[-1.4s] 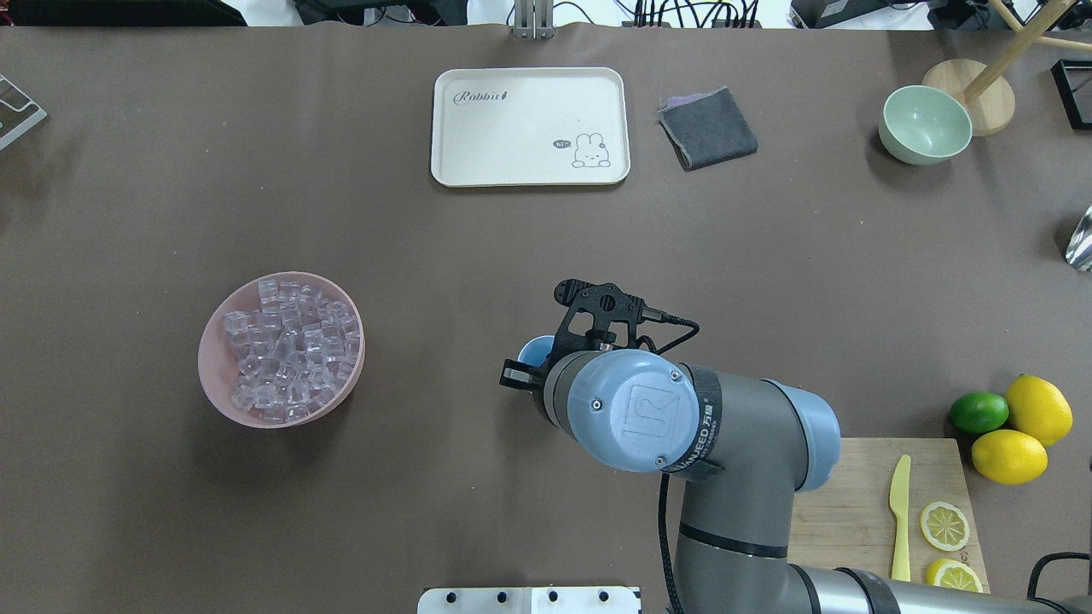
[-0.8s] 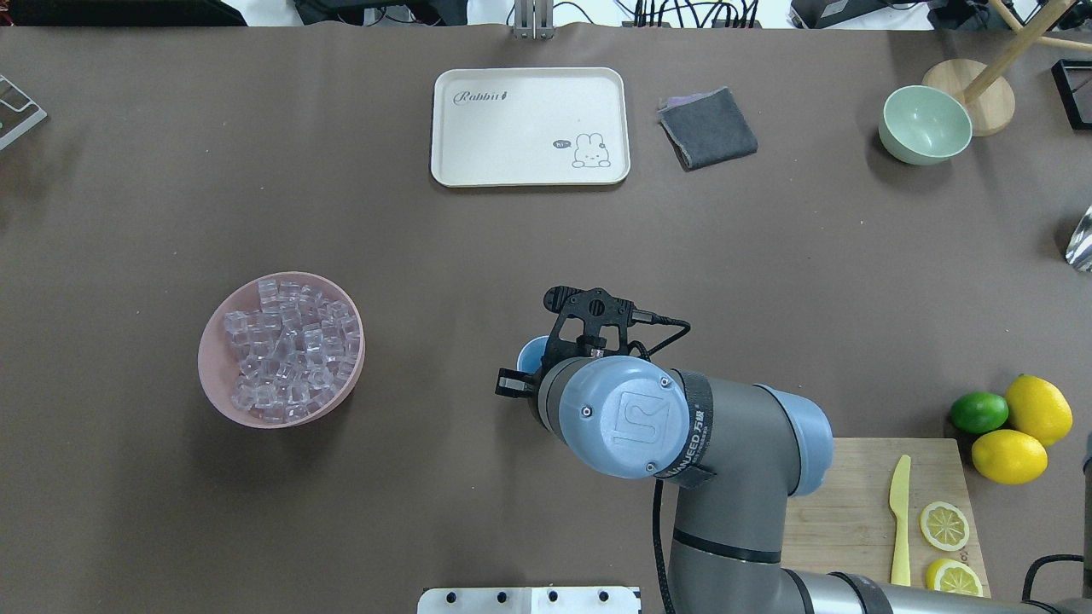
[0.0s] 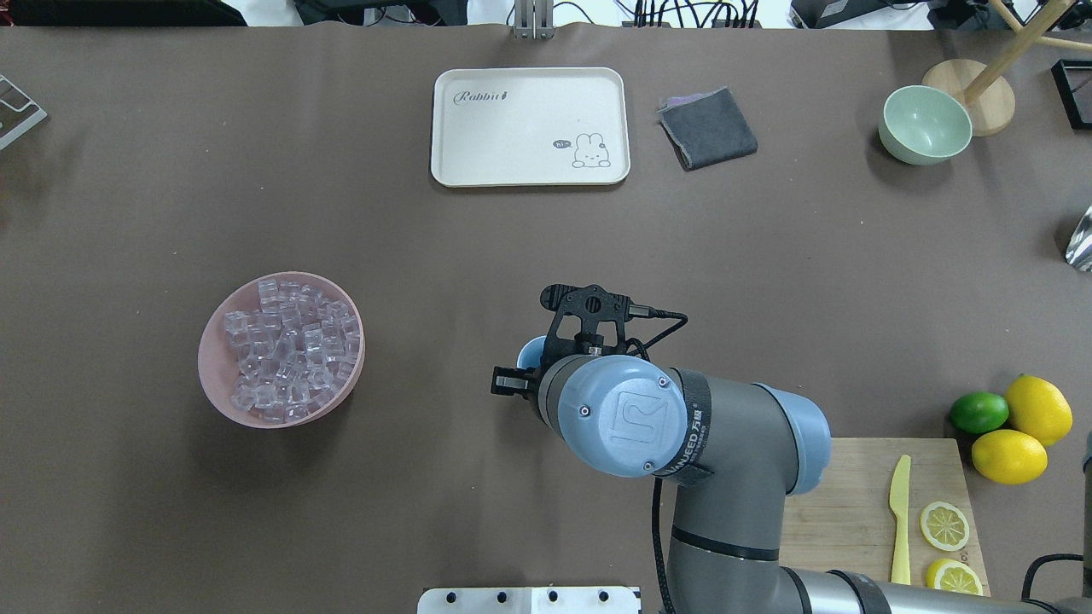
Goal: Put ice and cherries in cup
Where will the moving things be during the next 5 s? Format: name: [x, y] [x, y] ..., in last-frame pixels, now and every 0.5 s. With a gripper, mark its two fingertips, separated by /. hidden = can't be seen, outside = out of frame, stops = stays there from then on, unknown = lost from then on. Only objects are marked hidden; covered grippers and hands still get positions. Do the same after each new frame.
robot's right gripper: [521, 378]/[565, 384] [535, 349]/[606, 358] [647, 263]/[717, 267] [850, 205]/[924, 193] outside outside outside outside outside stops

